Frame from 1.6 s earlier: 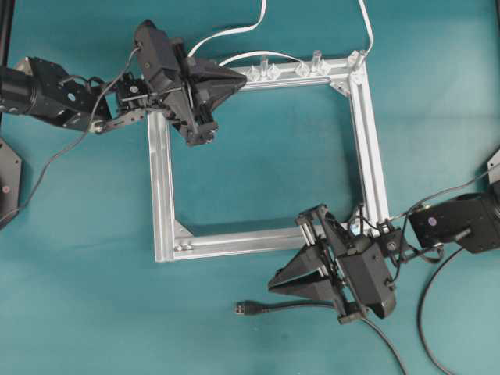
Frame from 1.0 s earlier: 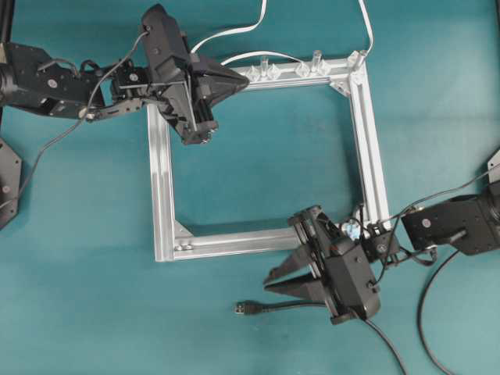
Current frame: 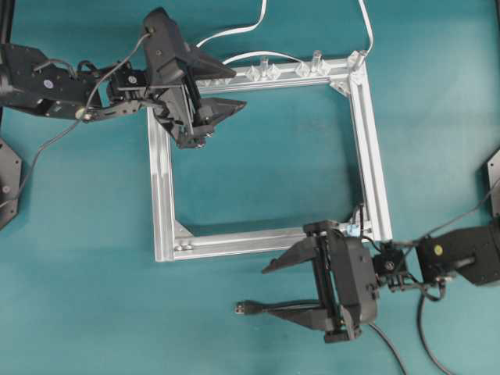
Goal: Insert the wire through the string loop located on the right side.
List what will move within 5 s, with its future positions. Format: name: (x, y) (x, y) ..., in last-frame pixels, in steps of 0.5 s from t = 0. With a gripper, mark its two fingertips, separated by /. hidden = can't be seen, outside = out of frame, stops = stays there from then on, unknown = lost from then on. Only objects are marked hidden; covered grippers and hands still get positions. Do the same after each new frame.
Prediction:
black USB cable: (367, 320) (367, 320) (367, 320) (367, 320) (367, 320) (365, 318) (366, 316) (368, 314) (371, 311) (384, 310) (419, 307)
robot's left gripper: (232, 70)/(246, 107) (232, 74)/(245, 111) (230, 78)/(243, 115) (217, 89)/(230, 125) (216, 89)/(229, 125) (217, 90)/(229, 126) (217, 91)/(230, 127) (218, 93)/(230, 129) (222, 109)/(232, 146) (224, 122)/(232, 160) (228, 123)/(236, 161)
robot's right gripper: (271, 318)/(264, 269) (262, 318)/(260, 268) (261, 320)/(260, 272) (270, 338)/(265, 292) (270, 333)/(266, 298) (260, 309)/(260, 302) (260, 310)/(259, 303) (260, 309)/(259, 302) (267, 313)/(267, 306) (282, 308)/(281, 301) (358, 307)/(356, 300)

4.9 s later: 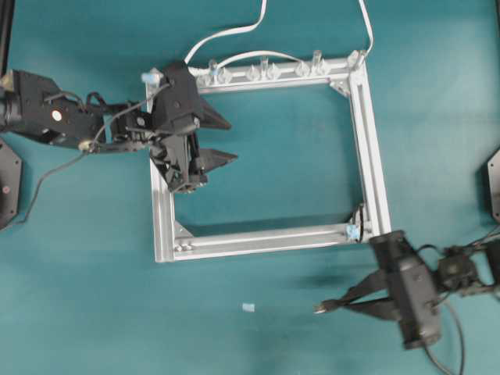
black USB cable: (418, 308) (425, 305) (432, 302) (437, 298) (441, 294) (445, 287) (448, 279) (448, 277) (448, 277) (444, 276) (439, 274)
robot's left gripper: (228, 123)/(236, 161) (233, 122)/(241, 160) (234, 121)/(242, 159) (234, 122)/(242, 160) (235, 121)/(243, 159) (242, 123)/(250, 162) stops
robot's right gripper: (343, 308)/(342, 302) (393, 291)/(391, 285) (417, 275)/(414, 268) (417, 274)/(414, 268) (409, 263)/(407, 256) (399, 239)/(398, 233) (402, 220)/(401, 214) (404, 223)/(403, 217) (403, 223)/(403, 217) (402, 223)/(401, 217) (383, 229)/(382, 223)

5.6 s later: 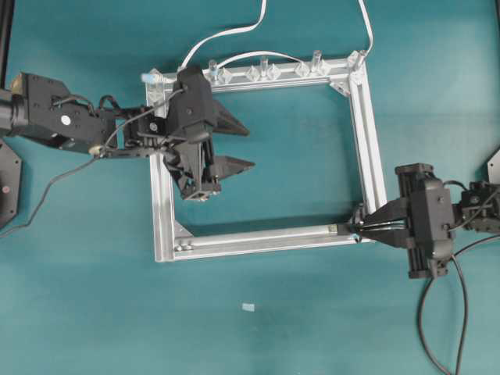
robot's left gripper: (246, 130)/(253, 169) (249, 145)/(253, 186) (251, 187)/(250, 229) (241, 216)/(238, 258) (267, 223)/(265, 264) (323, 213)/(325, 254) (336, 207)/(338, 247) (336, 221)/(337, 237) (339, 221)/(340, 237) (342, 222)/(343, 238) (342, 225)/(342, 241)
robot's right gripper: (359, 232)/(358, 225) (352, 233)/(352, 227) (352, 233)/(352, 226) (352, 233)/(352, 226) (352, 233)/(352, 226) (352, 233)/(352, 226) (352, 233)/(352, 226) (355, 231)/(355, 224) (357, 231)/(356, 225) (362, 244)/(359, 207) (364, 251)/(360, 200)

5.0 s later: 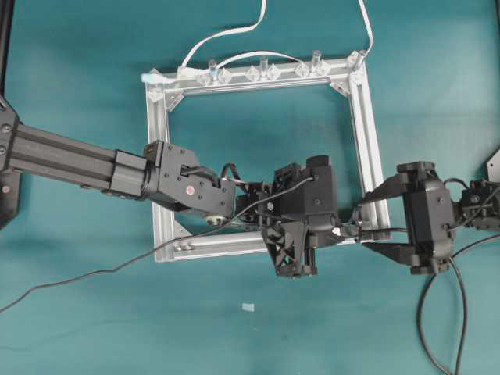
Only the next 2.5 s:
black USB cable: (430, 273) (420, 271) (403, 267) (386, 262) (369, 251) (344, 235)
robot's left gripper: (342, 225)/(342, 241) (321, 229)/(321, 245) (280, 230)/(279, 247) (235, 230)/(235, 246) (189, 246)/(189, 262) (134, 243)/(134, 259)

